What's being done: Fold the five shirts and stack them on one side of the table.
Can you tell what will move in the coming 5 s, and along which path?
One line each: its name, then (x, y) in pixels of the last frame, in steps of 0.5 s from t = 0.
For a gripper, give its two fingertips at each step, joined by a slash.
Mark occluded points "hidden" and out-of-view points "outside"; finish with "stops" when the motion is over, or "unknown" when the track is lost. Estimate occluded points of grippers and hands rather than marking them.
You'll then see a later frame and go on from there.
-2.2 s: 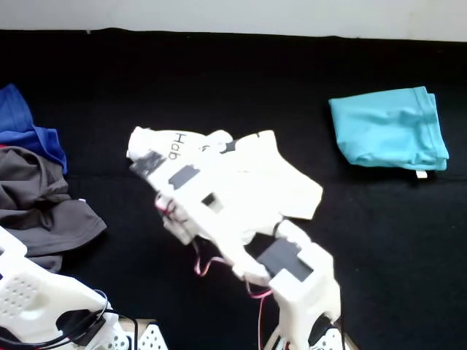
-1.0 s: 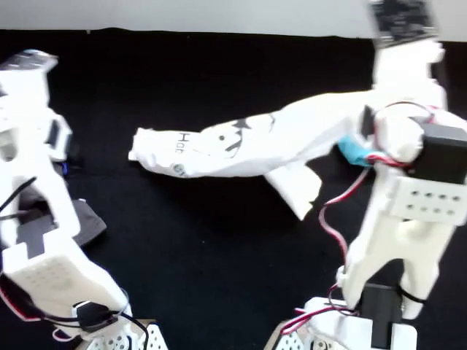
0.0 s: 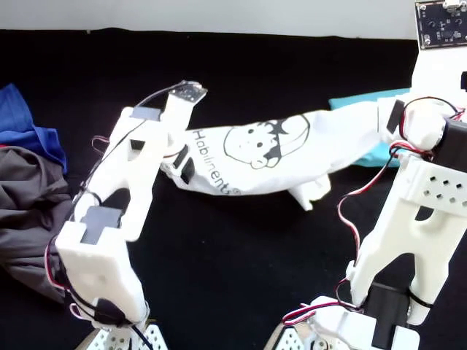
white printed T-shirt: (276, 152) (272, 151) (262, 154) (250, 162) (229, 165) (220, 166) (219, 165) stops
left gripper: (187, 184)/(159, 168) (164, 158)/(157, 154) (135, 146)/(128, 144) (125, 167)/(113, 163) (144, 164)/(117, 156) (166, 176)/(135, 164) (190, 198)/(161, 180) (191, 200)/(163, 182) (186, 196)/(160, 180) (193, 195)/(168, 181) (202, 195)/(178, 183)
right gripper: (391, 125)/(398, 126) (393, 123)/(399, 124) (394, 119)/(400, 120) (378, 122)/(384, 122) (348, 134)/(355, 134) (336, 139)/(343, 139) stops

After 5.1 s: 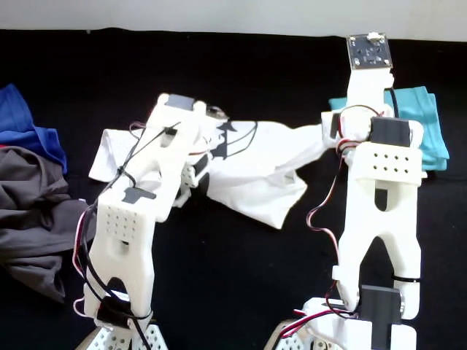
white printed T-shirt: (217, 162) (218, 162) (230, 151) (247, 154) (259, 162) (281, 197) (265, 193) (234, 165) (230, 169) (231, 188) (233, 197)
left gripper: (204, 195)/(180, 184) (177, 179)/(170, 174) (126, 153)/(119, 150) (88, 140)/(80, 139) (66, 129)/(57, 129) (33, 156)/(25, 154) (54, 146)/(47, 143) (95, 111)/(88, 109) (111, 121)/(105, 119) (120, 166)/(115, 163) (120, 206)/(115, 202)
right gripper: (336, 138)/(343, 138) (337, 137)/(344, 137) (360, 110)/(367, 110) (405, 83)/(412, 86) (452, 65)/(459, 69) (464, 141)/(466, 148) (419, 127)/(423, 131) (358, 72)/(365, 72) (328, 93)/(335, 93) (317, 142)/(323, 142) (324, 202)/(331, 202)

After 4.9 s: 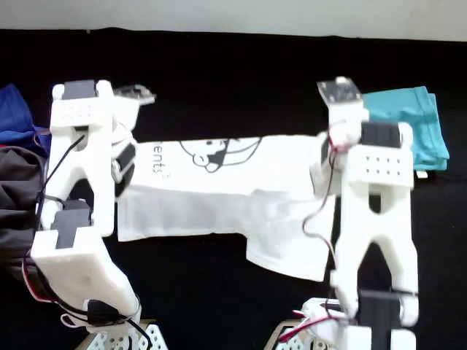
white printed T-shirt: (233, 195) (233, 199) (233, 199) (233, 198) (232, 198) (227, 187) (224, 177) stops
left gripper: (118, 197)/(113, 193) (125, 221)/(119, 217) (133, 223)/(116, 217) (141, 205)/(123, 199) (148, 178)/(140, 173) (134, 161)/(128, 158) (105, 153)/(98, 151) (86, 193)/(80, 191) (70, 246)/(63, 244) (42, 211)/(36, 209) (112, 192)/(105, 189)
right gripper: (323, 187)/(329, 187) (322, 225)/(328, 225) (317, 231)/(333, 231) (312, 209)/(329, 208) (305, 172)/(313, 171) (300, 149)/(307, 148) (301, 126)/(308, 126) (295, 138)/(304, 137) (287, 160)/(298, 157) (274, 214)/(296, 208) (278, 243)/(298, 234)

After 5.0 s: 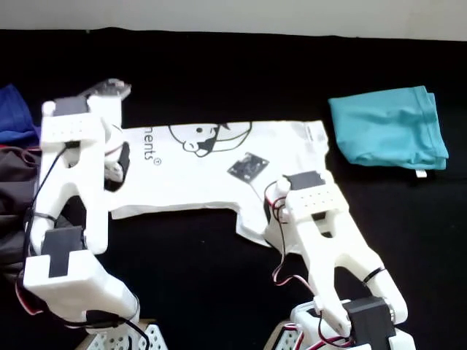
white printed T-shirt: (223, 175) (224, 175) (225, 176) (220, 169) (217, 165) stops
left gripper: (112, 192)/(105, 189) (117, 199)/(110, 196) (122, 206)/(115, 203) stops
right gripper: (278, 243)/(298, 234) (279, 242)/(293, 236) (280, 241)/(287, 238) (282, 196)/(289, 194) (284, 159)/(290, 157) (286, 149)/(296, 146) (281, 161)/(294, 157) (264, 172)/(274, 169) (253, 180)/(259, 177) (264, 173)/(271, 170) (276, 165)/(282, 163)

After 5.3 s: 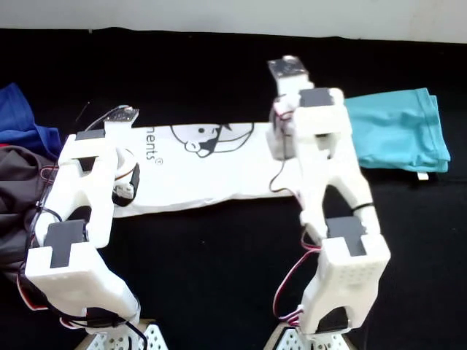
white printed T-shirt: (217, 165) (217, 165) (217, 165) (217, 165) (217, 165) (217, 165) (216, 165) (221, 163) (227, 162) (232, 160) (231, 160)
left gripper: (122, 206)/(115, 203) (122, 206)/(115, 203) (119, 200)/(110, 197) (116, 192)/(103, 189) (133, 184)/(100, 177) (125, 173)/(98, 171) (122, 172)/(114, 169) (165, 165)/(157, 162) (207, 158)/(201, 154) (250, 151)/(244, 147) (233, 137)/(228, 133)
right gripper: (282, 160)/(289, 158) (309, 175)/(316, 174) (317, 209)/(324, 209) (320, 247)/(327, 248) (321, 256)/(328, 257) stops

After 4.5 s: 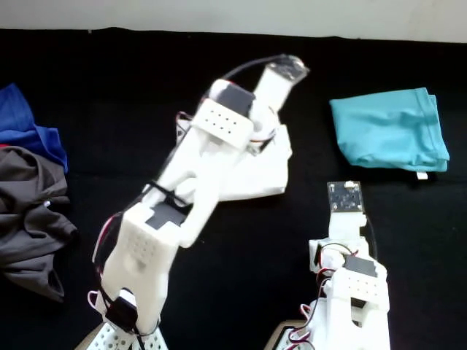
left gripper: (250, 151)/(244, 147) (233, 137)/(228, 133) (223, 146)/(217, 142) (238, 173)/(232, 169) (254, 176)/(248, 172) (256, 191)/(251, 187) (210, 155)/(204, 151) (186, 151)/(181, 148) (183, 144)/(177, 140) (190, 152)/(184, 148) (183, 190)/(177, 186)
right gripper: (321, 256)/(328, 257) (321, 256)/(328, 257) (321, 256)/(328, 257) (321, 256)/(328, 257) (321, 256)/(328, 257) (321, 256)/(328, 257) (321, 256)/(328, 257) (321, 256)/(328, 257) (321, 256)/(328, 257) (330, 232)/(337, 233) (313, 190)/(323, 190)

